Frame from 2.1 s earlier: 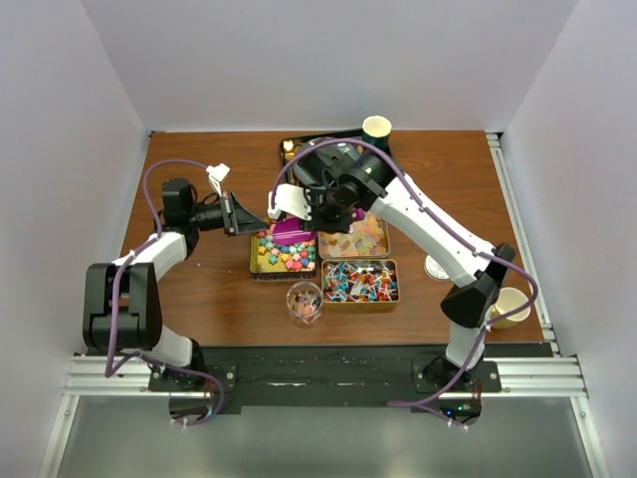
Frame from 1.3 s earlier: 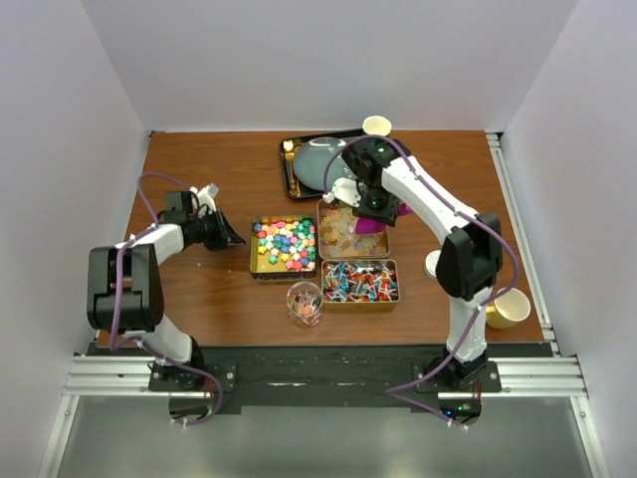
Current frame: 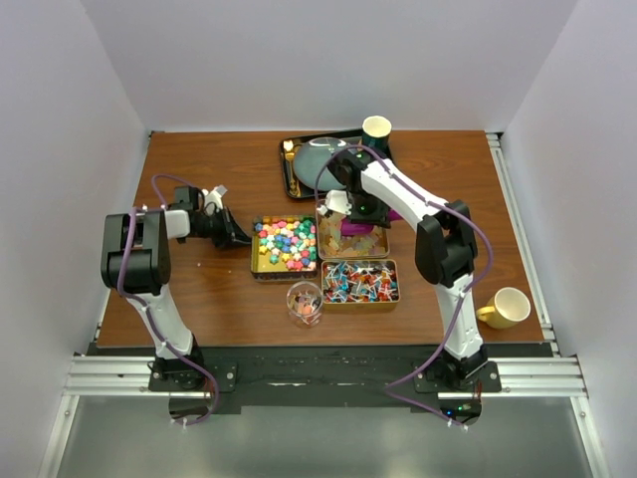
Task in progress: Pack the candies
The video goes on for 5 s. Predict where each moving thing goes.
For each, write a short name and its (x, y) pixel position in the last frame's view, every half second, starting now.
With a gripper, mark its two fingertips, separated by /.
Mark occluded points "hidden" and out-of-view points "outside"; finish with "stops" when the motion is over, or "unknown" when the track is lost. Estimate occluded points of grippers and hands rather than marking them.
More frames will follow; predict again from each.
purple plastic scoop: (367, 222) (363, 227) (361, 233) (360, 235) (355, 229) (351, 221) (351, 215) (352, 214) (350, 211) (339, 243) (336, 259)
tin of pastel gummies: (352, 229) (356, 228) (357, 228) (355, 227) (352, 222) (350, 217) stops
robot's left gripper: (252, 242)/(252, 242) (258, 241)/(258, 241) (258, 241)/(258, 241) (257, 242)/(257, 242) (257, 244)/(257, 244) (254, 246)/(256, 245) (248, 231)/(255, 229) (247, 229)/(255, 228) (240, 234)/(249, 233) (229, 224)/(240, 223) (221, 216)/(231, 215)
robot's right gripper: (388, 226)/(389, 219) (375, 232)/(376, 226) (375, 242)/(377, 237) (371, 246)/(374, 241) (362, 236)/(366, 231) (360, 237)/(364, 232) (360, 233)/(364, 228) (361, 228)/(365, 223) (364, 228)/(368, 223) (360, 247)/(359, 240) (360, 255)/(355, 247)

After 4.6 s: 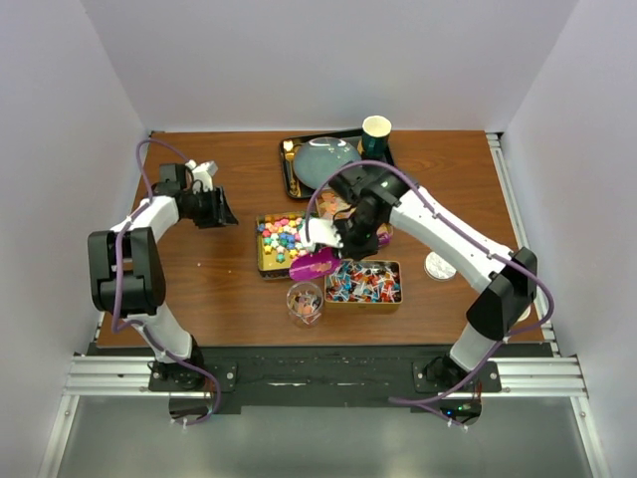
purple plastic scoop: (335, 255) (336, 261) (336, 267) (322, 235) (331, 223) (381, 250) (398, 262) (394, 273) (383, 274) (371, 279) (372, 293)
robot's left gripper: (226, 224)/(237, 222) (221, 216)/(232, 214) (226, 210)/(232, 209) (263, 210)/(263, 210) (276, 215)/(276, 215) (271, 212)/(273, 211) (230, 236)/(236, 233) (238, 245)/(244, 242) (242, 244)/(248, 242) stops
robot's right gripper: (357, 257)/(354, 250) (359, 253)/(353, 246) (364, 248)/(358, 241) (354, 220)/(353, 211) (324, 213)/(323, 204) (402, 250)/(401, 242) (429, 255)/(427, 246) (425, 255)/(422, 247) (409, 268)/(406, 261) (385, 276)/(383, 269) (389, 297)/(388, 290)

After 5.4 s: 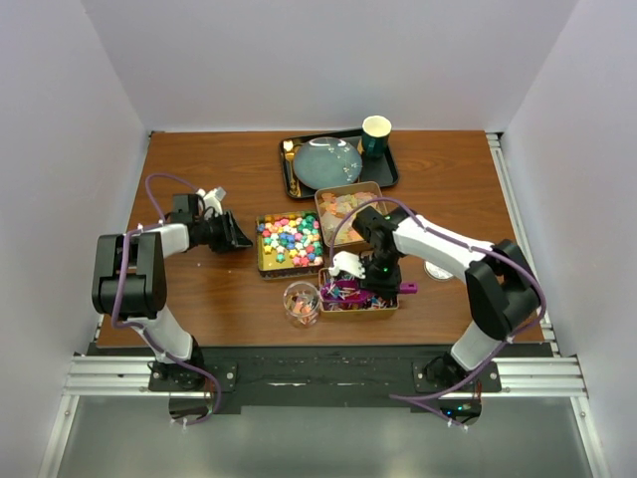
purple plastic scoop: (364, 291) (369, 284) (366, 248) (344, 250) (336, 262) (337, 261) (332, 249) (312, 235) (302, 226) (310, 223) (311, 224)
robot's left gripper: (245, 246)/(252, 244) (244, 247)/(256, 243) (242, 245)/(254, 242) (229, 239)/(242, 235) (223, 236)/(236, 231) (222, 234)/(235, 229) (234, 223)/(234, 223) (262, 225)/(262, 225) (262, 226)/(262, 226) (225, 249)/(238, 241) (243, 279)/(251, 262)
robot's right gripper: (386, 299)/(385, 292) (389, 294)/(388, 287) (388, 257)/(387, 249) (368, 248)/(366, 240) (362, 248)/(358, 241) (363, 249)/(358, 242) (365, 245)/(360, 237) (344, 236)/(343, 228) (316, 228)/(315, 219) (344, 217)/(342, 209) (340, 204)/(336, 197)

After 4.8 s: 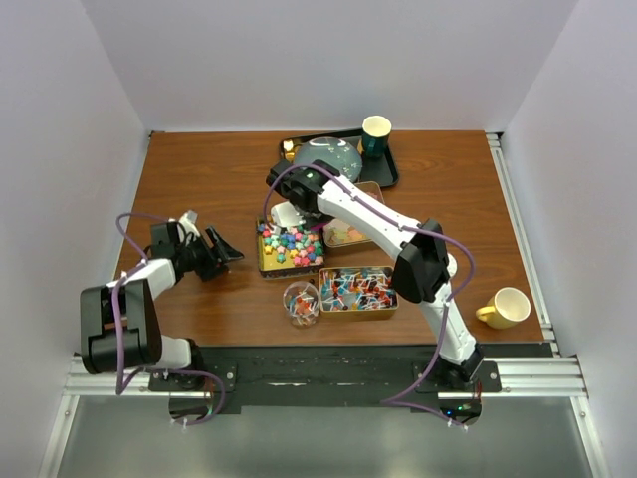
purple plastic scoop: (314, 222) (308, 227) (302, 232) (298, 239) (298, 250) (300, 257) (299, 258) (299, 260) (304, 259) (306, 256) (309, 247)
tin of colourful star candies: (291, 244) (291, 244) (291, 244) (291, 245) (291, 250) (291, 254) (290, 255) (289, 255) (292, 256) stops
robot's left gripper: (227, 268)/(242, 256) (253, 281)/(258, 262) (257, 272)/(261, 255) (258, 270)/(262, 254) (258, 269)/(262, 254) (257, 268)/(261, 252) (246, 265)/(251, 248) (239, 256)/(244, 240) (237, 254)/(243, 239) (233, 250)/(239, 235) (231, 250)/(236, 235)
robot's right gripper: (342, 208)/(339, 200) (331, 213)/(326, 207) (328, 218)/(323, 212) (320, 229)/(316, 223) (316, 244)/(312, 239) (318, 255)/(315, 249) (315, 260)/(311, 254) (315, 262)/(313, 256) (320, 267)/(319, 260) (321, 265)/(320, 259) (321, 261)/(321, 255)

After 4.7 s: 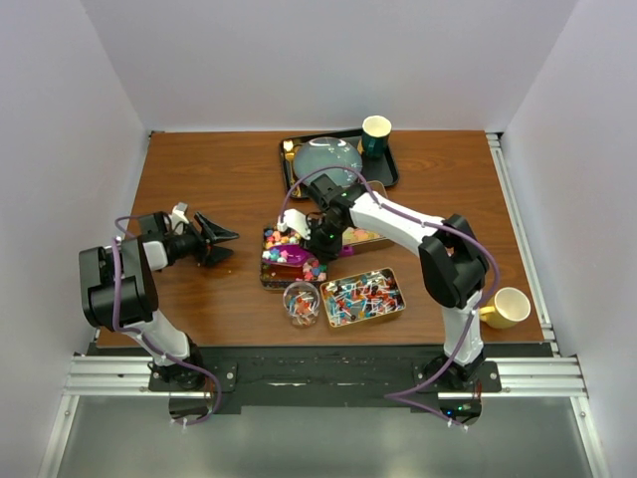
purple plastic scoop: (305, 254) (313, 242) (323, 247) (335, 269) (335, 273) (326, 253) (309, 241) (298, 246) (307, 242) (320, 238) (322, 242)
robot's left gripper: (232, 250)/(237, 235) (231, 250)/(236, 235) (230, 248)/(235, 233) (228, 244)/(233, 230) (227, 247)/(233, 232) (230, 237)/(230, 237) (245, 228)/(245, 228) (246, 232)/(246, 232) (230, 250)/(230, 250) (230, 265)/(230, 265) (244, 269)/(244, 269)
robot's right gripper: (322, 262)/(322, 255) (325, 255)/(326, 248) (352, 256)/(351, 248) (369, 274)/(365, 266) (358, 258)/(354, 251) (351, 237)/(346, 229) (330, 234)/(329, 226) (299, 241)/(297, 233) (337, 243)/(336, 236) (346, 231)/(346, 223) (350, 235)/(348, 227)

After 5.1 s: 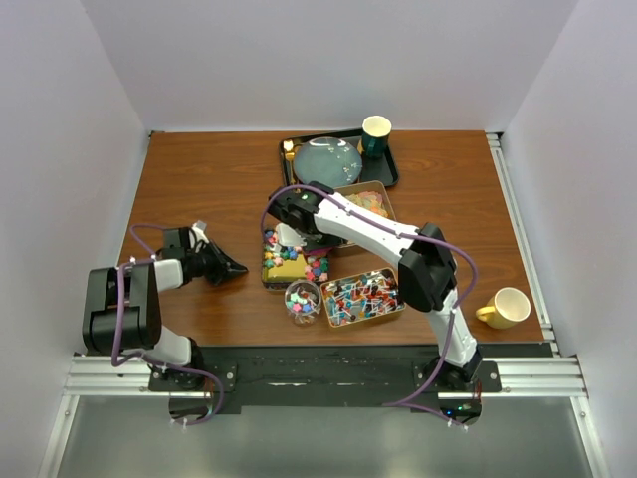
purple plastic scoop: (322, 243) (313, 248) (302, 251) (300, 253) (300, 255) (305, 254) (319, 258) (333, 262) (337, 263) (347, 252) (414, 194)
tin of colourful star candies: (296, 257) (295, 257) (290, 258) (285, 258) (280, 259) stops
robot's left gripper: (245, 269)/(245, 269) (248, 269)/(248, 269) (253, 271)/(253, 271) (253, 267)/(253, 267) (245, 256)/(245, 256) (237, 256)/(243, 247) (226, 248)/(233, 238) (219, 243)/(226, 233) (218, 241)/(226, 230) (218, 237)/(225, 227) (206, 234)/(225, 221)
robot's right gripper: (348, 237)/(347, 229) (342, 240)/(340, 232) (328, 244)/(326, 237) (321, 254)/(320, 247) (318, 264)/(317, 257) (330, 243)/(329, 235) (365, 252)/(361, 245) (366, 253)/(361, 246) (362, 249)/(357, 242) (368, 247)/(364, 240) (429, 212)/(435, 208)

